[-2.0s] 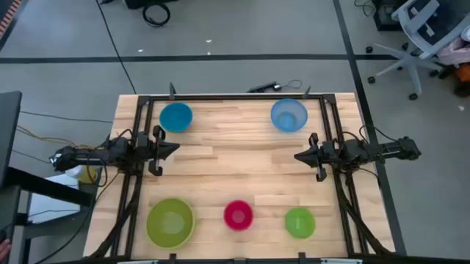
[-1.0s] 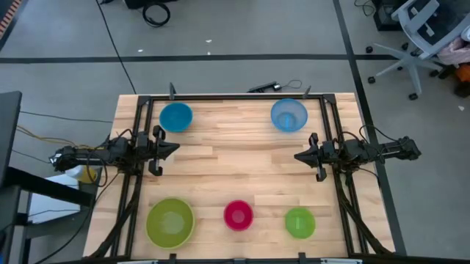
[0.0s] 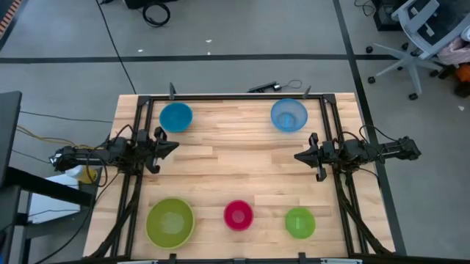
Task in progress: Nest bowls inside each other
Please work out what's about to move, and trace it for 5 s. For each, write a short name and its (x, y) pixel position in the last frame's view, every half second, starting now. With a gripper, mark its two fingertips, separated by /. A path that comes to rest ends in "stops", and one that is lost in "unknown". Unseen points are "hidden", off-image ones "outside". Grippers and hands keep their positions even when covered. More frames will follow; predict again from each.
translucent blue bowl: (289, 115) (289, 115) (289, 115) (289, 115) (289, 115) (283, 116) (270, 117) (254, 121) (236, 126) (219, 136) (195, 155)
robot's left gripper: (179, 145)/(179, 145) (177, 139)/(177, 139) (183, 136)/(183, 136) (187, 121)/(190, 124) (184, 120)/(189, 127) (187, 124)/(194, 130) (187, 124)/(194, 130) (207, 114)/(214, 120) (214, 113)/(221, 120) (213, 118)/(214, 119) (187, 142)/(187, 142)
robot's right gripper: (294, 157)/(294, 156) (296, 151)/(296, 150) (306, 120)/(306, 120) (300, 110)/(300, 111) (302, 107)/(303, 107) (303, 113)/(312, 113) (296, 118)/(298, 118) (269, 117)/(270, 117) (249, 115)/(249, 114) (241, 117)/(245, 115) (245, 114)/(250, 109)

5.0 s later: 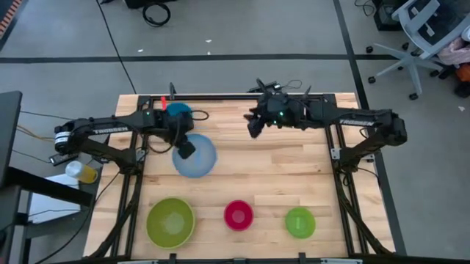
translucent blue bowl: (195, 155) (168, 208) (170, 219) stops
teal bowl: (175, 117) (175, 117) (175, 117) (175, 117) (175, 117) (175, 117) (176, 115) (197, 129) (210, 144) (221, 140) (224, 139)
robot's left gripper: (187, 142)/(187, 142) (170, 189)/(170, 189) (166, 196)/(167, 202) (168, 177)/(171, 188) (180, 128)/(184, 136) (183, 124)/(185, 132) (184, 128)/(184, 128) (195, 147)/(195, 148) (204, 158)/(204, 158) (216, 153)/(215, 154) (221, 154)/(221, 155)
robot's right gripper: (245, 114)/(250, 109) (241, 130)/(246, 125) (230, 147)/(235, 143) (232, 138)/(238, 134) (234, 139)/(239, 135) (236, 144)/(242, 140) (240, 146)/(246, 142) (238, 139)/(243, 135) (228, 132)/(233, 127) (231, 128)/(237, 122) (233, 134)/(240, 128)

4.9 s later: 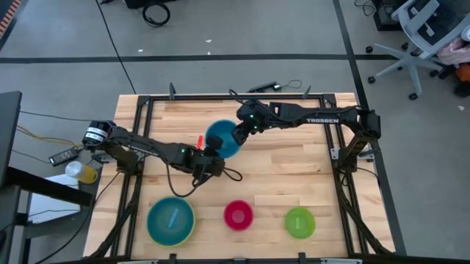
teal bowl: (223, 139) (228, 141) (235, 142) (210, 166) (177, 206) (172, 221) stops
robot's left gripper: (219, 154)/(218, 154) (224, 155)/(223, 156) (229, 150)/(230, 159) (181, 135)/(187, 149) (168, 135)/(174, 147) (169, 140)/(175, 152) (189, 157)/(194, 169) (209, 173)/(213, 186) (220, 171)/(223, 184) (214, 169)/(218, 182) (219, 152)/(224, 163)
robot's right gripper: (231, 133)/(238, 127) (237, 136)/(242, 132) (242, 132)/(242, 132) (218, 156)/(219, 156) (184, 191)/(184, 191) (180, 202)/(186, 196) (233, 184)/(240, 176) (271, 205)/(278, 199) (285, 229)/(292, 226) (282, 225)/(286, 223) (254, 207)/(254, 206)

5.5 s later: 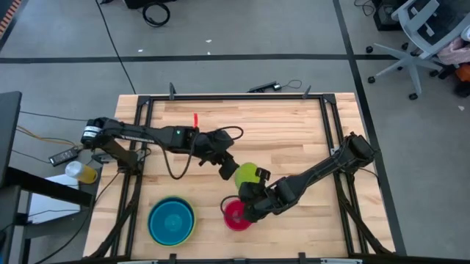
small green bowl: (249, 178) (248, 178) (237, 178) (180, 212) (174, 217) stops
pink bowl: (238, 215) (238, 215) (238, 215) (238, 215) (238, 215) (238, 215) (244, 213) (242, 218) (237, 225) (229, 228) (195, 210)
robot's left gripper: (233, 158)/(238, 166) (238, 165)/(243, 172) (231, 164)/(231, 164) (187, 194)/(187, 194) (176, 203)/(176, 204) (176, 199)/(175, 210) (172, 195)/(173, 205) (169, 188)/(170, 198) (169, 184)/(171, 193) (169, 183)/(171, 193) (169, 164)/(173, 173)
robot's right gripper: (244, 192)/(244, 192) (242, 192)/(242, 192) (233, 194)/(235, 189) (242, 185)/(247, 179) (251, 198)/(257, 194) (248, 209)/(253, 205) (244, 208)/(246, 207) (234, 199)/(235, 198) (238, 219)/(243, 211) (236, 221)/(237, 220) (198, 196)/(199, 195)

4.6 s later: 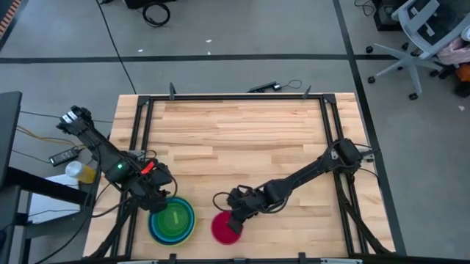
translucent blue bowl: (170, 221) (170, 221) (170, 221) (170, 221) (170, 222) (175, 219) (171, 228) stops
small green bowl: (173, 219) (173, 219) (173, 220) (173, 220) (170, 222) (178, 216) (172, 225) (171, 228) stops
pink bowl: (227, 227) (187, 205) (175, 220) (175, 220) (171, 222) (180, 215) (173, 225) (171, 228) stops
robot's left gripper: (168, 183)/(170, 193) (170, 159)/(175, 167) (171, 153)/(176, 161) (171, 153)/(175, 161) (172, 153)/(175, 160) (174, 153)/(177, 159) (177, 150)/(180, 157) (182, 206)/(182, 213) (166, 231)/(165, 238) (169, 219)/(168, 226) (188, 177)/(188, 185)
robot's right gripper: (231, 219)/(231, 218) (191, 196)/(191, 195) (179, 209)/(180, 205) (181, 199)/(186, 191) (185, 213)/(185, 213) (199, 200)/(200, 200) (194, 209)/(194, 209) (195, 200)/(195, 200) (199, 195)/(199, 195) (209, 177)/(209, 177) (225, 159)/(225, 159)

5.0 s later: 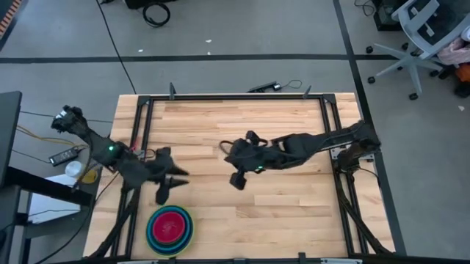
robot's left gripper: (188, 177)/(188, 185) (208, 154)/(208, 161) (199, 146)/(199, 146) (192, 143)/(192, 143) (189, 144)/(189, 144) (188, 147)/(188, 147) (184, 144)/(184, 144) stops
robot's right gripper: (225, 159)/(225, 159) (251, 171)/(251, 171) (282, 153)/(282, 153) (290, 153)/(290, 153) stops

